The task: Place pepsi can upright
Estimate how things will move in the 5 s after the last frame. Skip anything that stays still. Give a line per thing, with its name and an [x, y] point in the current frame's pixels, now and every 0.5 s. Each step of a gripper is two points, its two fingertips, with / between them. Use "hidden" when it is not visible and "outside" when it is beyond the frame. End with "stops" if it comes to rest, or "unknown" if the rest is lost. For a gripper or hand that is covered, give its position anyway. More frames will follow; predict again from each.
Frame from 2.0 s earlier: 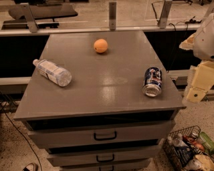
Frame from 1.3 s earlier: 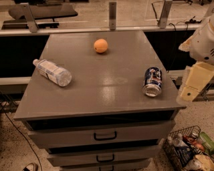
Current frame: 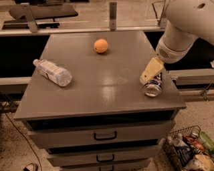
blue pepsi can: [152, 81] [152, 81] [152, 81] [152, 81] [152, 81] [152, 81] [152, 81] [151, 81] [152, 78] [155, 68] [159, 60]
cream two-finger robot gripper: [143, 81]/[175, 46] [141, 79]/[177, 48] [138, 77]/[181, 55] [132, 71]/[181, 61] [129, 70]/[179, 68] [129, 70]/[177, 74] [130, 72]/[172, 77] [138, 76]/[163, 79] [141, 73]/[163, 76] [144, 62]/[165, 64] [147, 52]/[166, 54]

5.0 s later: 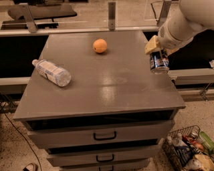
blue pepsi can: [159, 60] [157, 57] [158, 55] [153, 41] [149, 36] [145, 36] [142, 42] [139, 49] [137, 55] [135, 59] [134, 64]
cream two-finger robot gripper: [147, 52]/[166, 54] [146, 50]/[165, 51] [147, 47]/[165, 48] [145, 33]/[159, 33] [141, 29]/[153, 27] [137, 30]/[148, 27] [134, 35]/[144, 32] [131, 44]/[140, 39] [130, 51]/[138, 44] [129, 57]/[136, 49] [128, 63]/[136, 53]

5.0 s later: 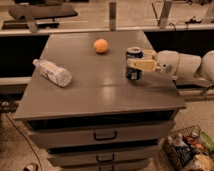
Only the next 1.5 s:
blue pepsi can: [134, 64] [135, 67] [136, 71] [136, 71]
cream two-finger robot gripper: [128, 63]/[136, 53] [130, 68]/[135, 55] [133, 75]/[134, 53] [145, 71]/[148, 43]

